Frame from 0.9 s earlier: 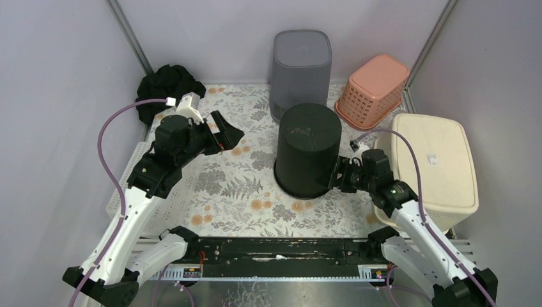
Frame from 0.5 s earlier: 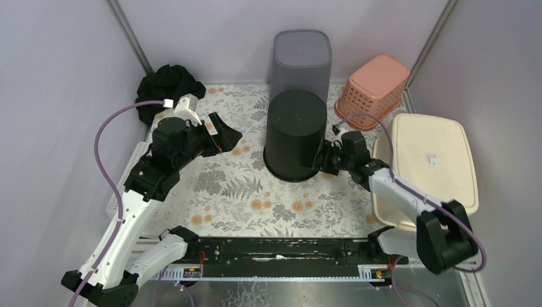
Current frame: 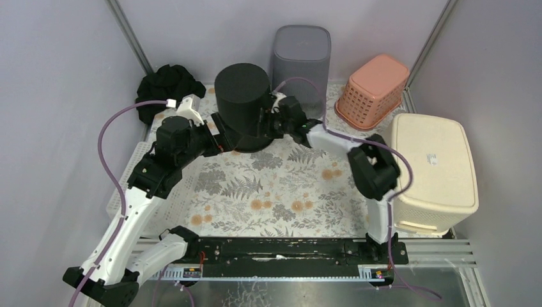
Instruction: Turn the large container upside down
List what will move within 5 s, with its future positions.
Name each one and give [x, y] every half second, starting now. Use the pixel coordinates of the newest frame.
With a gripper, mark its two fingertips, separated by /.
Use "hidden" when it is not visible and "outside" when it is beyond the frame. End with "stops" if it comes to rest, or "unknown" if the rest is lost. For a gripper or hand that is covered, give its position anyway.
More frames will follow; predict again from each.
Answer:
black round bin: [245, 108] [226, 96] [224, 95] [221, 93] stops
large cream container: [426, 174] [426, 174] [426, 174] [426, 174] [427, 174] [428, 175] [434, 175] [436, 174] [435, 175] [438, 176] [441, 176]
robot's left gripper: [220, 139]/[241, 134] [219, 140]/[241, 134] [240, 123]/[261, 117] [215, 115]/[233, 103] [210, 109]/[227, 97] [206, 110]/[225, 98] [206, 120]/[225, 108] [209, 127]/[227, 116] [201, 136]/[220, 127] [196, 146]/[217, 141] [188, 147]/[209, 143]
robot's right gripper: [249, 134]/[263, 134] [247, 143]/[262, 140] [336, 85]/[355, 92] [355, 70]/[371, 80] [350, 89]/[368, 98] [351, 146]/[371, 156] [364, 159]/[386, 172] [361, 138]/[384, 148] [353, 142]/[374, 148] [350, 150]/[372, 153] [355, 152]/[377, 156]

